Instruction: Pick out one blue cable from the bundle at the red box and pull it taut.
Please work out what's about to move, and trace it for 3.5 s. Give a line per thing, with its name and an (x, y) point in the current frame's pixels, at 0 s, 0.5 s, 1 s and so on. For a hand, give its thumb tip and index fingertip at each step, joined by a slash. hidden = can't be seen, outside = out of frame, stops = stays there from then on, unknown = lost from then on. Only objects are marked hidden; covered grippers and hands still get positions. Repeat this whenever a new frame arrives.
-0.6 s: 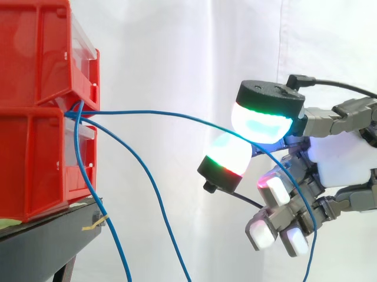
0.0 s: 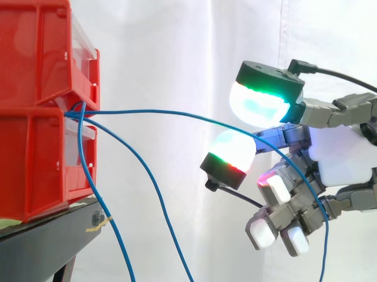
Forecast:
blue cable: (244, 132) (245, 134) (245, 133) (248, 130) (248, 147) (242, 176) (241, 184) (241, 188)
robot hand with glowing fingertips: (252, 122)/(239, 135) (254, 130)/(239, 135) (254, 132)/(238, 133) (254, 129)/(238, 129) (266, 151)/(250, 149) (301, 200)/(278, 193) (311, 214)/(286, 204) (314, 220)/(288, 207)

